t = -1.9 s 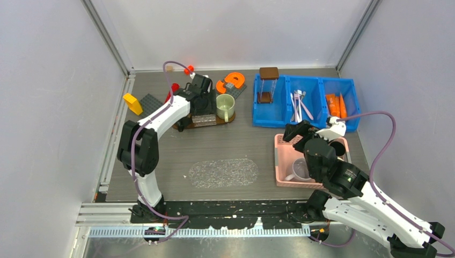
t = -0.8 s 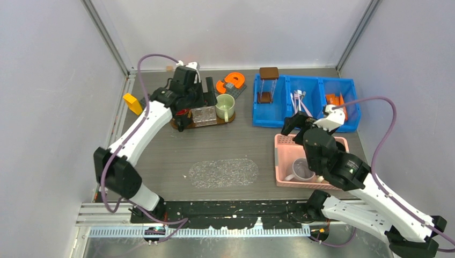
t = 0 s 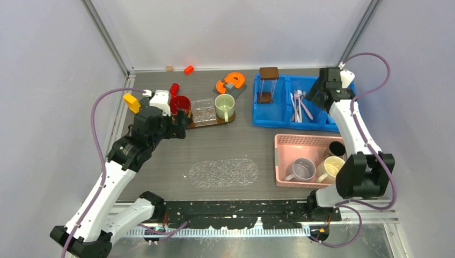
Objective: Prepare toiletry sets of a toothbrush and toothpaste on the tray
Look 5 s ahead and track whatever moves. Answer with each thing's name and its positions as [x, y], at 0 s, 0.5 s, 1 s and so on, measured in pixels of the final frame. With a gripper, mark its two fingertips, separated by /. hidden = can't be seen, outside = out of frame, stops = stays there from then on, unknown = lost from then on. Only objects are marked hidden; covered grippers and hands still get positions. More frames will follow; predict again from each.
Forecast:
robot's right gripper: [314, 100]/[331, 110] [337, 109]/[346, 118] [330, 108]/[338, 115] [330, 109]/[335, 114] [332, 104]/[338, 109] [334, 103]/[338, 108] [338, 107]/[342, 113] [332, 121]/[336, 125] [333, 118]/[338, 123] stops

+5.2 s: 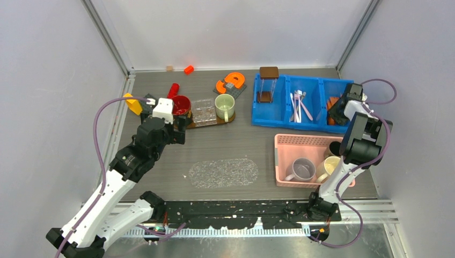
orange toothpaste tube: [332, 110] [333, 113] [336, 105] [303, 93] [269, 90] [255, 97] [245, 102] [238, 102] [223, 95] [211, 90] [202, 94]
robot's left gripper: [158, 123]/[182, 126] [158, 123]/[182, 126] [159, 123]/[183, 127] [179, 115]/[201, 120] [204, 100]/[223, 102] [228, 92]/[244, 93] [234, 90]/[246, 89] [238, 90]/[240, 90] [222, 82]/[224, 82] [208, 73]/[210, 74] [197, 77]/[199, 77]
robot's right gripper: [330, 118]/[336, 123] [334, 119]/[334, 119] [338, 109]/[339, 109] [319, 96]/[320, 96] [270, 97]/[271, 97] [251, 104]/[251, 104] [247, 107]/[247, 107] [244, 108]/[246, 108] [256, 115]/[266, 114] [293, 110]/[311, 114] [321, 115]/[341, 123]

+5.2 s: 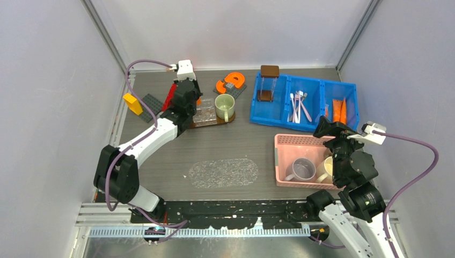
orange toothpaste tube: [198, 96] [199, 98] hidden hidden hidden hidden [198, 103] stops
robot's left gripper: [191, 79]/[193, 79] [194, 83]/[196, 83] [194, 86]/[196, 86] [195, 90]/[198, 90] [193, 92]/[199, 92] [192, 92]/[201, 92] [188, 92]/[203, 91] [181, 88]/[200, 86] [180, 75]/[200, 72] [189, 86]/[202, 87] [190, 89]/[199, 90]

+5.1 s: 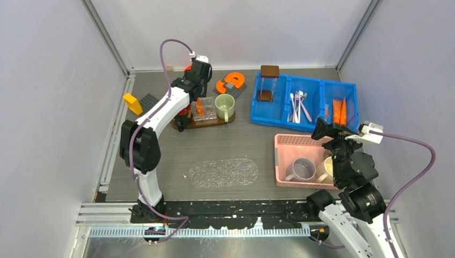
robot's left gripper: [191, 90]/[199, 91] [190, 92]/[198, 93] [186, 87]/[201, 89] [182, 85]/[195, 96] [186, 86]/[191, 101] [186, 84]/[189, 98] [191, 86]/[192, 100] [194, 88]/[194, 99] [196, 92]/[196, 100] [197, 88]/[199, 95] [194, 80]/[209, 82]
robot's right gripper: [319, 117]/[341, 124] [319, 117]/[341, 124] [319, 117]/[341, 124] [318, 117]/[340, 124] [311, 118]/[333, 124] [305, 119]/[327, 124] [300, 120]/[323, 124] [299, 121]/[321, 124] stops

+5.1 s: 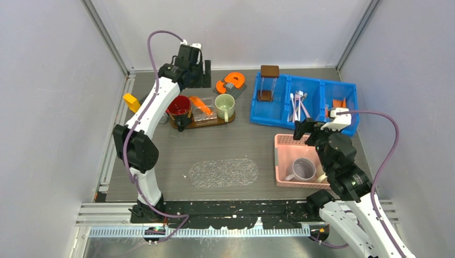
robot's left gripper: [192, 84]/[209, 84] [190, 93]/[202, 87] [192, 97]/[200, 92] [191, 97]/[198, 92] [192, 97]/[196, 95] [193, 97]/[194, 97] [192, 94]/[192, 93] [193, 94]/[193, 94] [193, 90]/[196, 89] [189, 79]/[202, 76] [189, 96]/[201, 93]

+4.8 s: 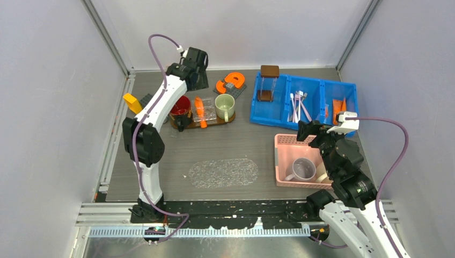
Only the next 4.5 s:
robot's left gripper: [189, 88]/[202, 86] [191, 96]/[202, 94] [192, 100]/[202, 98] stops

